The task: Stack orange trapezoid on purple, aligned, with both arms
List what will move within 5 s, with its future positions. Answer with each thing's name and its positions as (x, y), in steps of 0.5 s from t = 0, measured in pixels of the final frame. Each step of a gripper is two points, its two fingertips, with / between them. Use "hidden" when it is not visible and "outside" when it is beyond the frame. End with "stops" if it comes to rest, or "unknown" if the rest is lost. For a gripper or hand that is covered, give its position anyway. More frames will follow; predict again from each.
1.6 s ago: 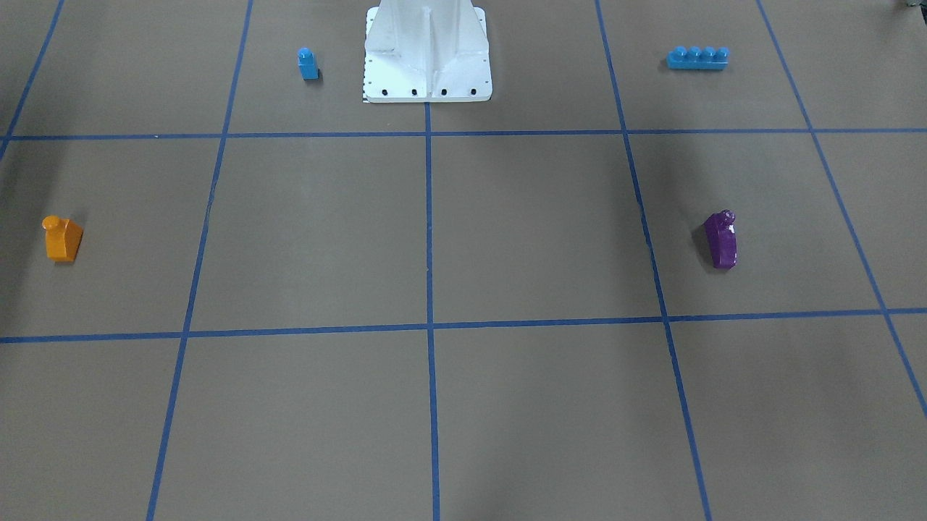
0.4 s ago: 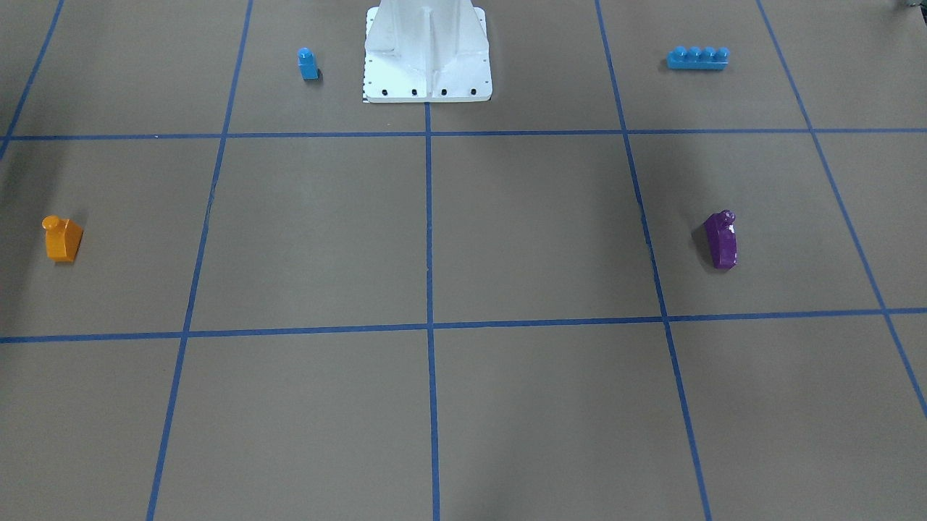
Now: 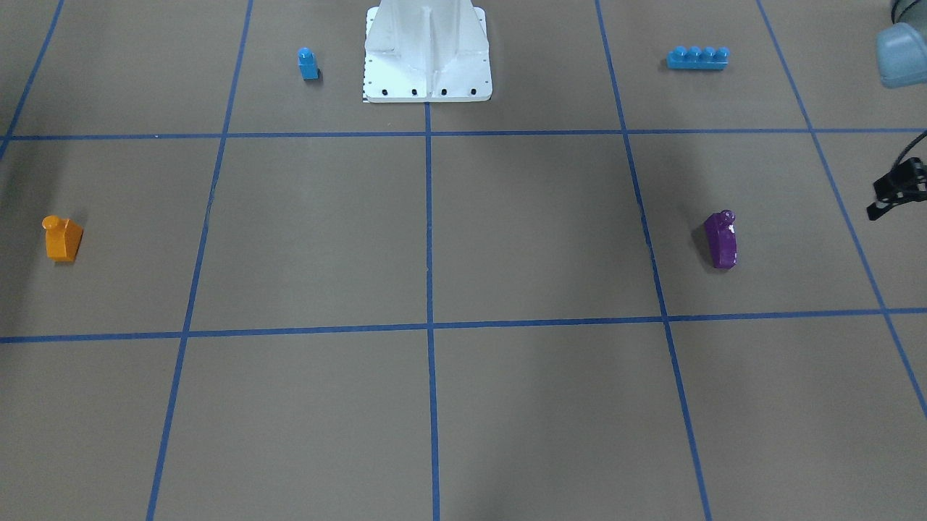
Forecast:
purple trapezoid block: (721, 240) (721, 240) (721, 240) (720, 240) (718, 240) (716, 240) (679, 240) (613, 239) (545, 244) (473, 266) (437, 275)
robot's left gripper: outside/(875, 216) (810, 218)/(760, 218) (763, 215)/(714, 217) (746, 213)/(698, 214) (745, 223)/(699, 223) (726, 223)/(701, 222) (719, 211)/(702, 211) (671, 201)/(653, 199) (547, 230)/(528, 224) (469, 259)/(452, 250) (459, 263)/(443, 254)

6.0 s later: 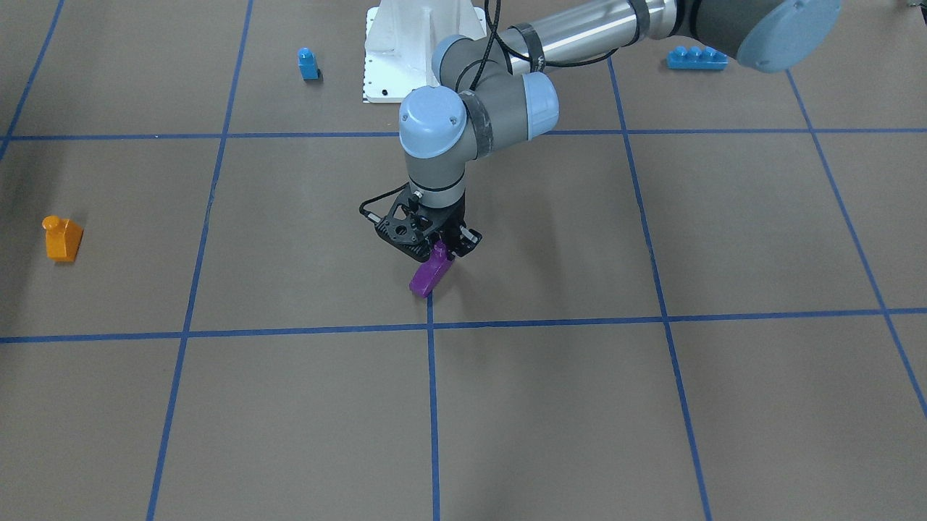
orange trapezoid block: (62, 239) (62, 239) (62, 239) (62, 239) (62, 239) (62, 239) (62, 239) (63, 236) (65, 230) (139, 237) (215, 244)
robot's left gripper: (450, 257)/(435, 247) (459, 264)/(420, 241) (507, 292)/(453, 266) (608, 289)/(544, 265) (636, 290)/(570, 267) (642, 290)/(576, 267) (646, 291)/(580, 267) (649, 292)/(583, 269) (650, 292)/(584, 268) (695, 300)/(627, 277) (790, 305)/(719, 287)
robot's right gripper: outside outside outside outside (41, 237)/outside (73, 236)/(21, 239) (84, 238)/(34, 241) (83, 248)/(56, 249) (77, 242)/(59, 243) (105, 249)/(87, 246) (210, 266)/(191, 260)

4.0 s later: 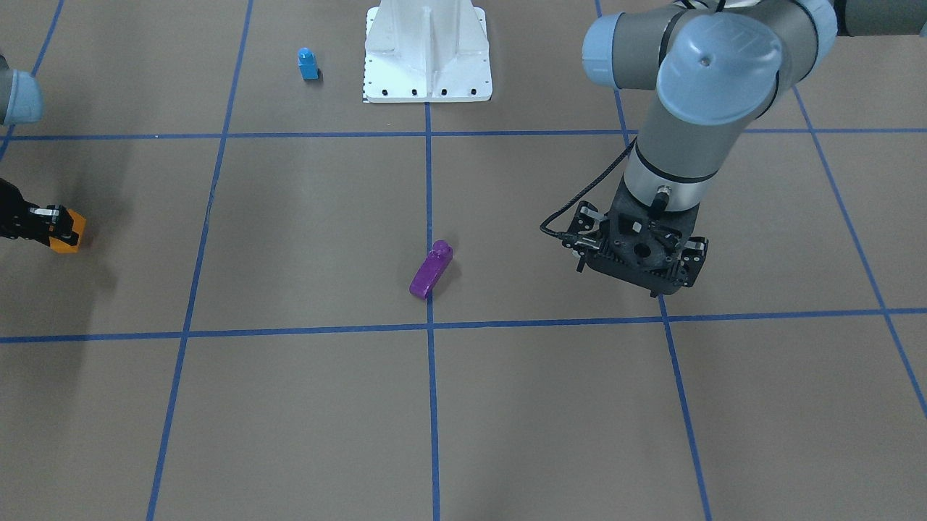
orange trapezoid block: (65, 230) (142, 237) (219, 244) (327, 253) (422, 258) (434, 252) stops
robot's left gripper: (651, 292)/(585, 268) (699, 301)/(631, 278) (795, 305)/(724, 287) (889, 293)/(816, 276) (901, 282)/(831, 267) (901, 282)/(831, 267) stops
robot's right gripper: (77, 241)/(58, 242) (108, 250)/(90, 247) (215, 266)/(196, 260) (360, 282)/(340, 273) (433, 275)/(415, 264) (436, 269)/(420, 258) stops

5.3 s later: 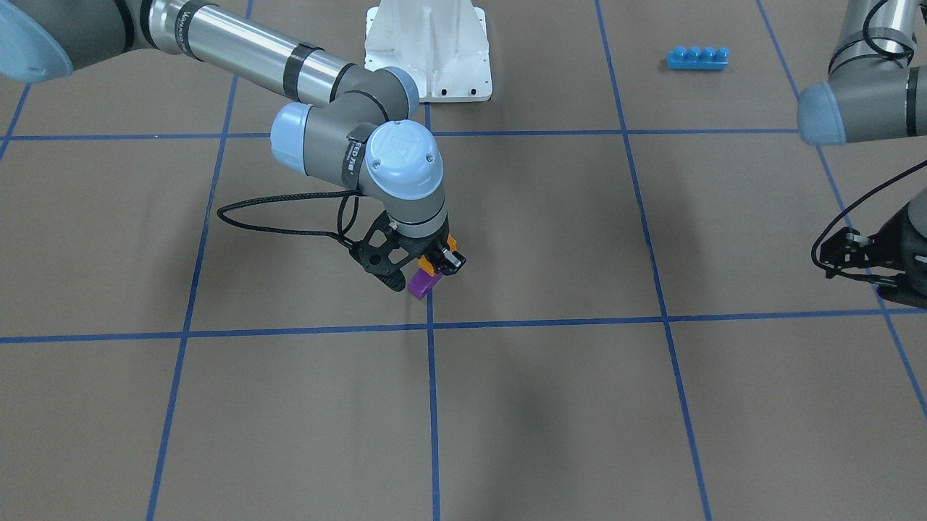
robot's left gripper: (899, 289)/(830, 274) (899, 289)/(830, 274) (898, 289)/(829, 274) (898, 290)/(829, 275) (898, 292)/(829, 276) (898, 294)/(829, 278) (898, 295)/(829, 279) (902, 297)/(833, 280) outside/(872, 271) outside outside
robot's right gripper: (442, 272)/(427, 260) (442, 271)/(427, 259) (442, 271)/(427, 259) (443, 270)/(429, 259) (446, 271)/(428, 257) (454, 272)/(414, 242) (458, 266)/(417, 237) (432, 242)/(384, 216) (286, 238)/(227, 223) (118, 253)/(48, 250) outside

